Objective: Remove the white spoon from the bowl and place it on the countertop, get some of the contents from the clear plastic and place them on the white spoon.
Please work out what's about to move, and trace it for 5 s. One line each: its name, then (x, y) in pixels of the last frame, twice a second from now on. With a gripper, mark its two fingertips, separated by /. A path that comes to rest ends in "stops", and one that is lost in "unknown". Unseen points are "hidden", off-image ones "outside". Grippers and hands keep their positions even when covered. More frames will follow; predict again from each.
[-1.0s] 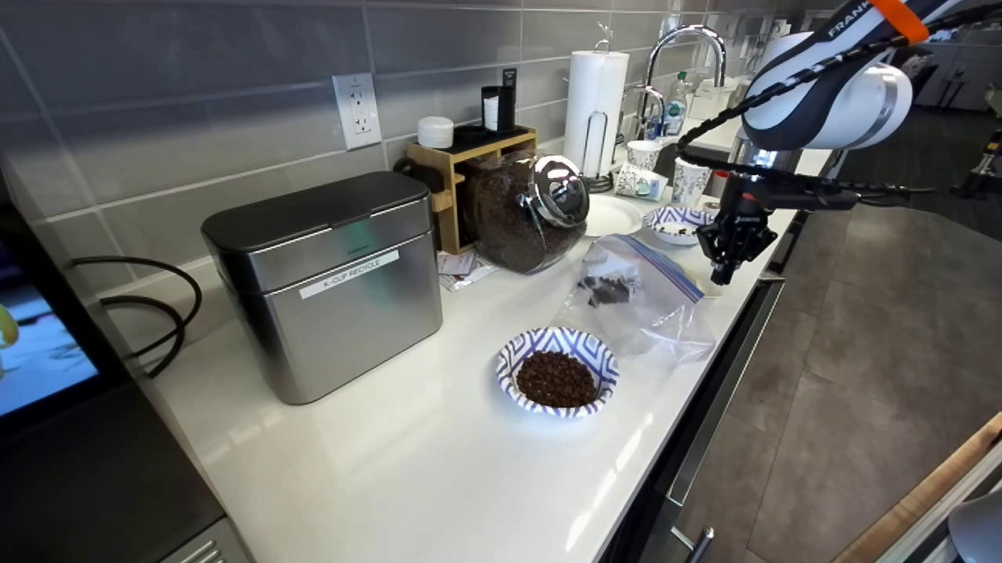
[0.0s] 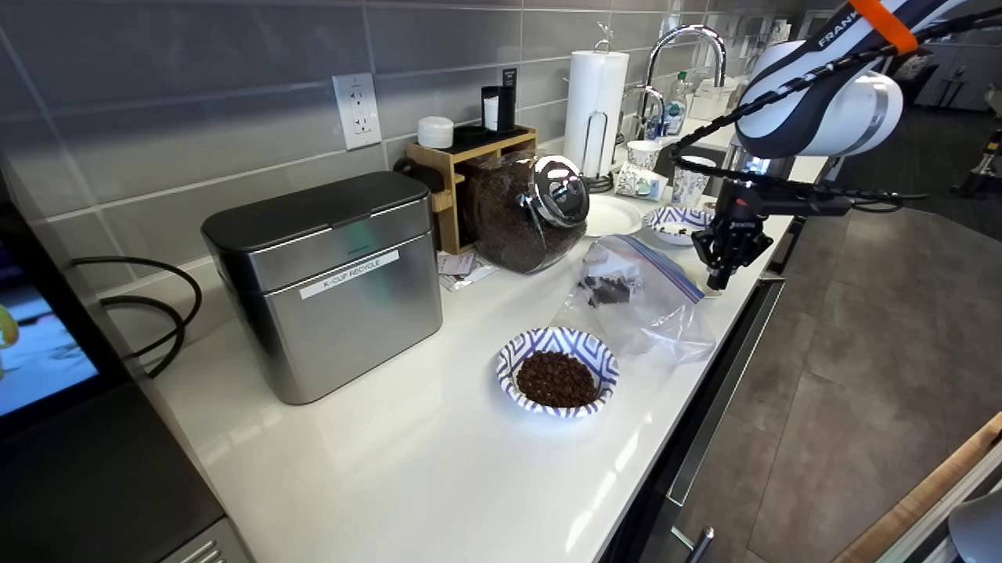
gripper: (718, 287)/(713, 287) (716, 288)/(711, 288) (712, 286)/(707, 286) (711, 289)/(706, 290) (719, 288)/(697, 289) (731, 279)/(686, 280) (730, 276)/(685, 277) (731, 261)/(687, 263) (748, 234)/(708, 237) (760, 208)/(722, 213) (763, 197)/(726, 204)

